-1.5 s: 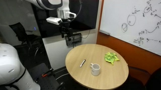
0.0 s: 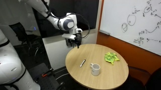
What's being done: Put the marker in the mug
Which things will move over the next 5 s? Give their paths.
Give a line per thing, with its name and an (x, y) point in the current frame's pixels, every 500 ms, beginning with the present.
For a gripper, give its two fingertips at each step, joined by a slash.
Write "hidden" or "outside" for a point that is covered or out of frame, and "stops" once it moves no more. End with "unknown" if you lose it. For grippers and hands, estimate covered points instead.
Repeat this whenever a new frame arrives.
white marker with black cap: (83, 63) (83, 63) (83, 63) (83, 63) (83, 63) (83, 63) (83, 63) (84, 63) (83, 60) (83, 58) (82, 56)
gripper: (78, 48)/(72, 46) (81, 50)/(75, 48) (81, 52)/(75, 50) (84, 57)/(78, 55) (85, 60)/(80, 58) (86, 62)/(81, 60) (85, 62)/(83, 61) (85, 61)/(84, 60) (84, 56)/(83, 56) (82, 54)/(81, 55) (81, 52)/(80, 53)

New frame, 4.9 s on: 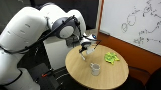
white marker with black cap: (83, 56) (81, 55) (83, 56) (89, 57) (93, 57) (95, 59) (95, 60) (96, 62) (96, 65) (96, 68) (96, 69)
gripper: (81, 52)/(80, 53) (80, 52)/(79, 52) (81, 52)/(80, 53) (88, 52)/(87, 53) (93, 53)/(91, 54) (95, 54)/(93, 55) (96, 55)/(95, 56) (96, 57)/(95, 58) (95, 59)/(93, 60) (96, 60)/(93, 61) (98, 55)/(92, 58)

